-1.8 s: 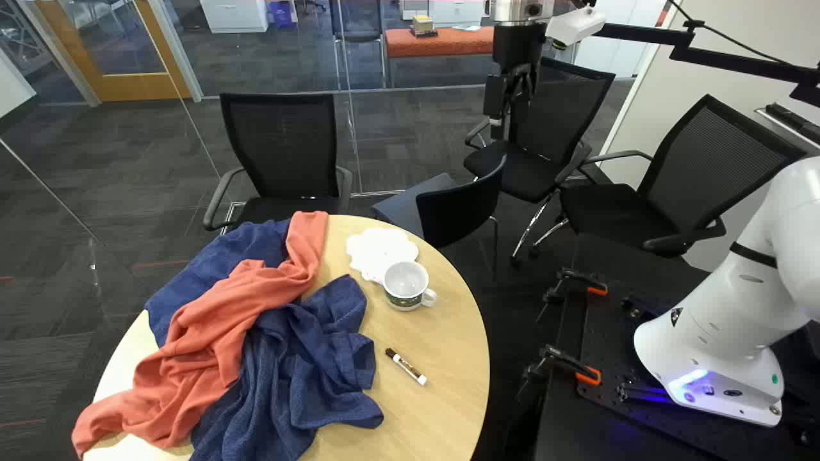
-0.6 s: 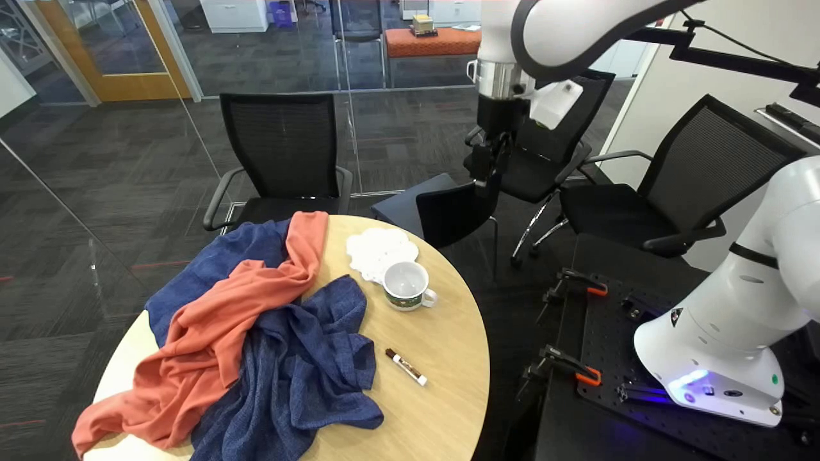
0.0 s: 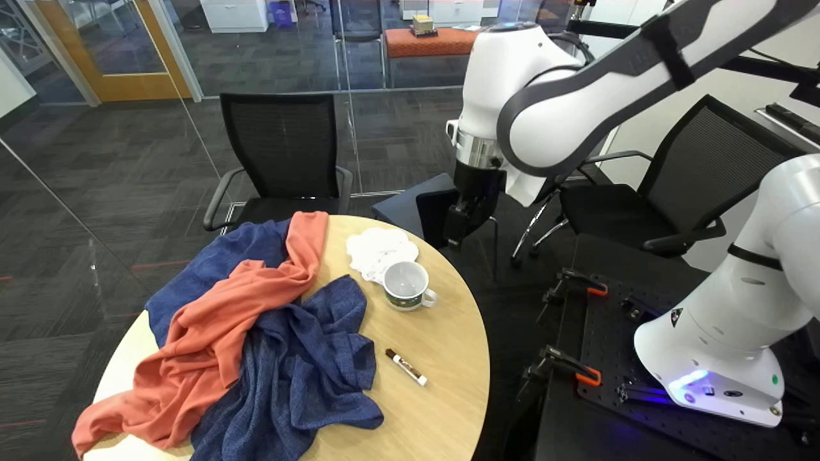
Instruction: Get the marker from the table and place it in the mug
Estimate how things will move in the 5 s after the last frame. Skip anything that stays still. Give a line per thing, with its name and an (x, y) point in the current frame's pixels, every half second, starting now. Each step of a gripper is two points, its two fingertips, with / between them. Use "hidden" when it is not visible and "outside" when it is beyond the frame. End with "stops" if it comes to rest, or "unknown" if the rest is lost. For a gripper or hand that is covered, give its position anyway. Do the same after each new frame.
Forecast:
gripper: (471, 222)/(454, 248) (456, 257)/(434, 285) (452, 271)/(428, 299) (451, 277)/(426, 306) (445, 305)/(424, 337) (435, 325)/(413, 358) (428, 336)/(406, 369) (426, 339)/(404, 370) (423, 342)/(402, 373) (420, 343)/(399, 373) (414, 341)/(394, 368)

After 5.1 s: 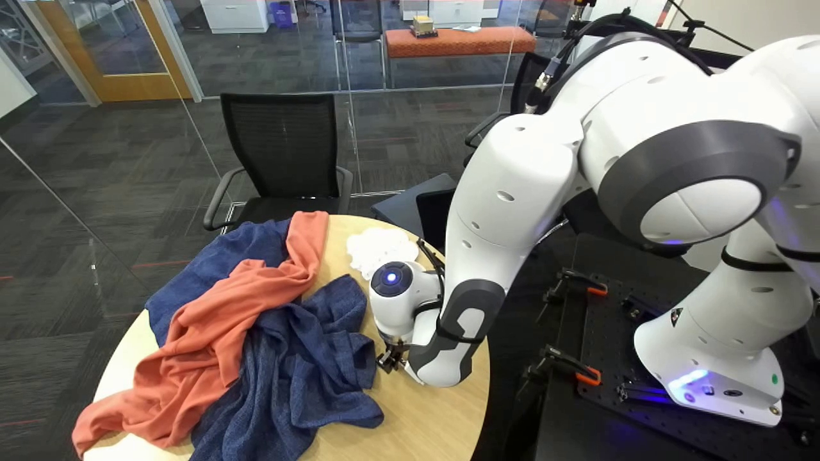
white marker with dark cap: (406, 366) (403, 366) (398, 359) (393, 340) (392, 316) (394, 307) (393, 304) (381, 284) hidden hidden hidden
gripper: (411, 342)/(394, 365) (404, 350)/(399, 356) (397, 348)/(392, 354) (391, 329)/(385, 335) (384, 303)/(379, 310) (386, 297)/(380, 303) (385, 294)/(379, 301) (377, 275)/(371, 281) (371, 248)/(364, 253) (367, 235)/(359, 239) (378, 226)/(370, 228)

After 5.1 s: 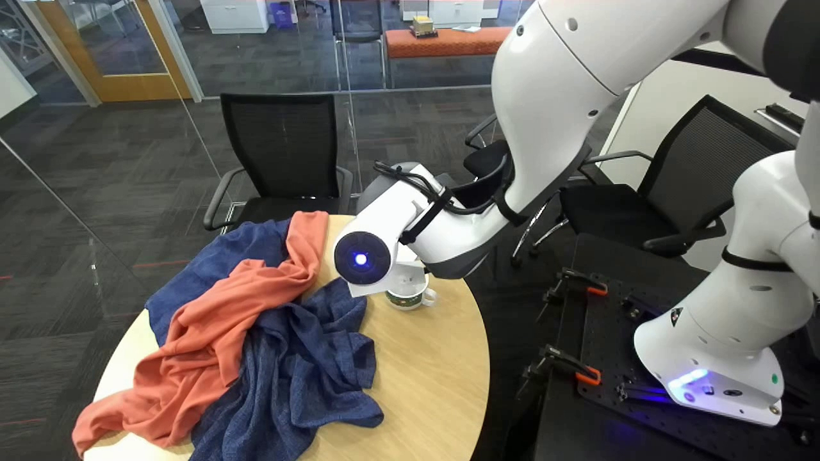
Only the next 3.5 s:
gripper: (381, 224)/(374, 226) (392, 225)/(384, 227) (399, 233)/(392, 234) (404, 244)/(398, 245) (407, 254)/(401, 255) (412, 258)/(393, 260) (407, 246)/(373, 249) (400, 235)/(365, 236)

